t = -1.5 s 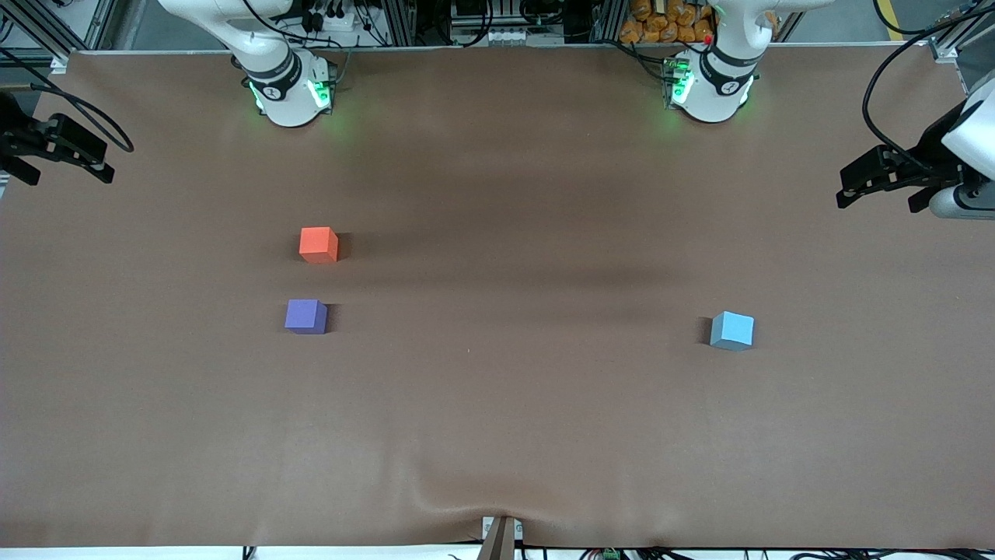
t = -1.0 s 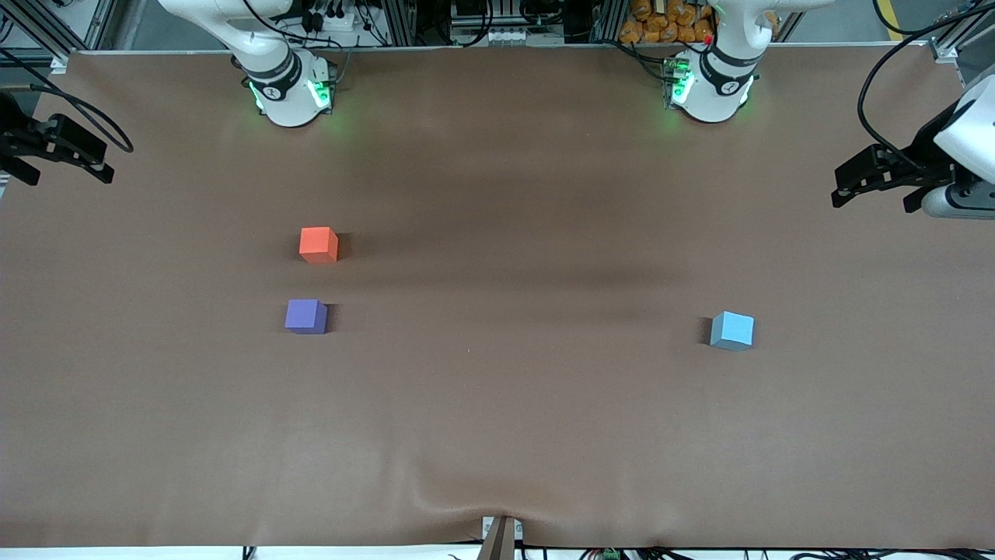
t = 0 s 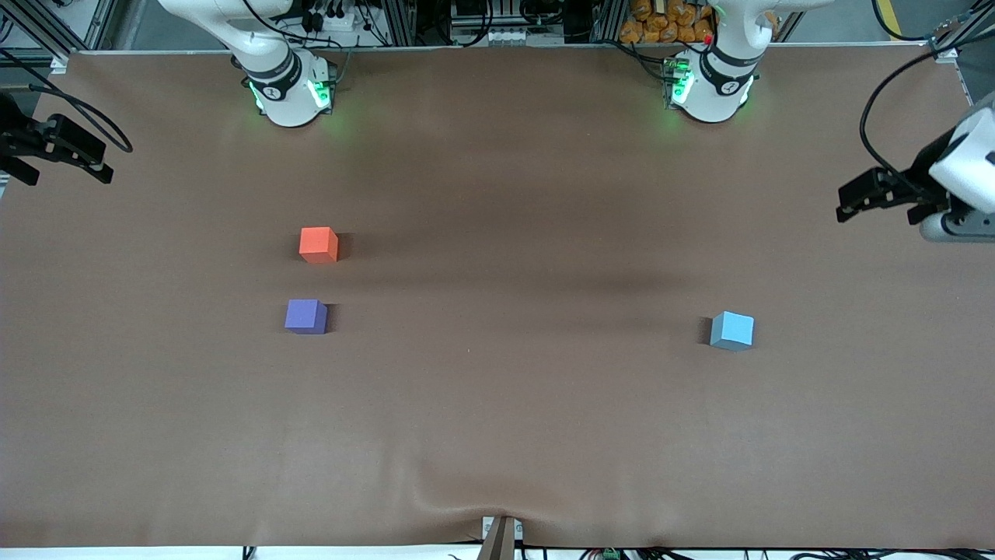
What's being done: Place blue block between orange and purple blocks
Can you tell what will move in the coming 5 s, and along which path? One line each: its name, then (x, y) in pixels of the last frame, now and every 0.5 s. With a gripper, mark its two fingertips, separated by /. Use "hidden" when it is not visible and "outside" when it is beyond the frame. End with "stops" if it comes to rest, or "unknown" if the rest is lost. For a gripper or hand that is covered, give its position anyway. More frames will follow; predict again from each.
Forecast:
light blue block: (732, 330) (732, 330) (732, 330) (732, 330) (732, 330) hidden hidden hidden (479, 255) stops
robot's left gripper: (841, 218)/(906, 219) (819, 301)/(877, 301) (767, 342)/(814, 342) (716, 331)/(760, 336) (716, 329)/(750, 333) (680, 330)/(706, 334) (539, 277)/(564, 279) (472, 252)/(496, 255) (458, 255)/(498, 261) (549, 315)/(598, 312) (687, 336)/(739, 332)
robot's right gripper: (39, 179)/(108, 177) (39, 180)/(108, 178) (39, 180)/(108, 178) (40, 180)/(108, 178) (40, 180)/(108, 178) (40, 180)/(108, 178) (40, 180)/(108, 178) (40, 181)/(109, 179) (42, 182)/(110, 180) (42, 182)/(111, 181) (78, 210)/(141, 207)

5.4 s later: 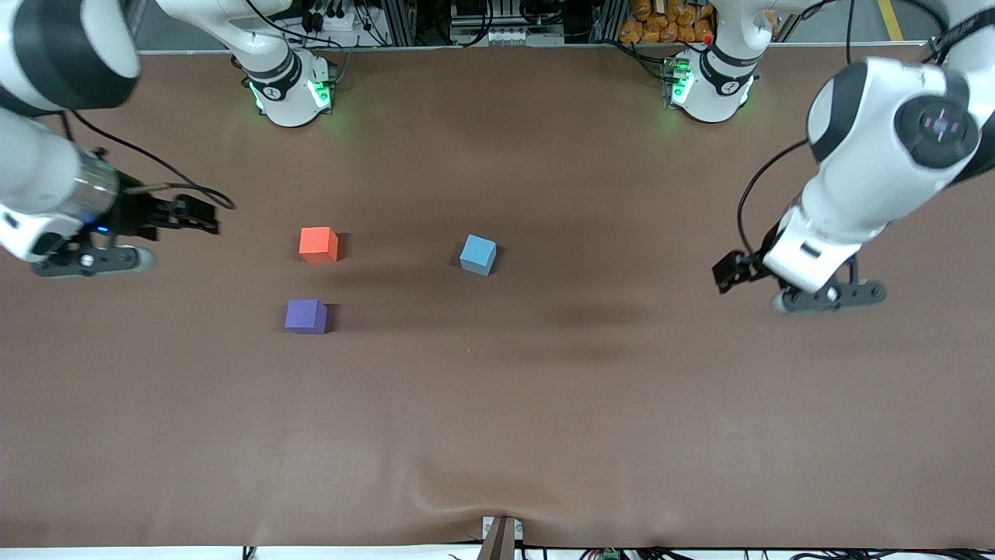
light blue block: (479, 255) (479, 255) (479, 255) (479, 255) (479, 255) (469, 257) (449, 261) (424, 265) (375, 269) (326, 273) (312, 277)
robot's left gripper: (724, 288)/(779, 283) (802, 267)/(864, 267) (853, 231)/(921, 234) (839, 217)/(903, 218) (833, 208)/(903, 209) (846, 201)/(918, 202) (838, 200)/(910, 202) (818, 202)/(887, 206) (804, 211)/(870, 213) (819, 220)/(886, 221) (818, 219)/(885, 220)
robot's right gripper: (159, 234)/(216, 228) (296, 237)/(349, 245) (384, 257)/(431, 267) (425, 263)/(467, 275) (447, 242)/(487, 253) (458, 242)/(496, 254) (463, 252)/(489, 260) (398, 258)/(424, 263) (301, 278)/(326, 277) stops

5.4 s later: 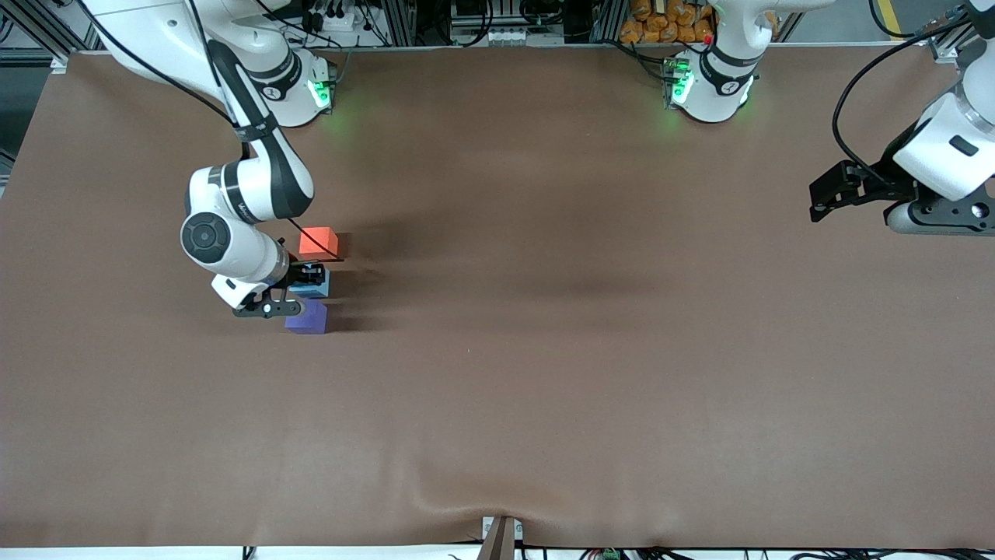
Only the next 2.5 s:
robot's right gripper: (294, 282)/(316, 281) (289, 283)/(318, 282) (256, 285)/(301, 283) (115, 265)/(174, 265) (29, 179)/(101, 178) (49, 178)/(117, 178)

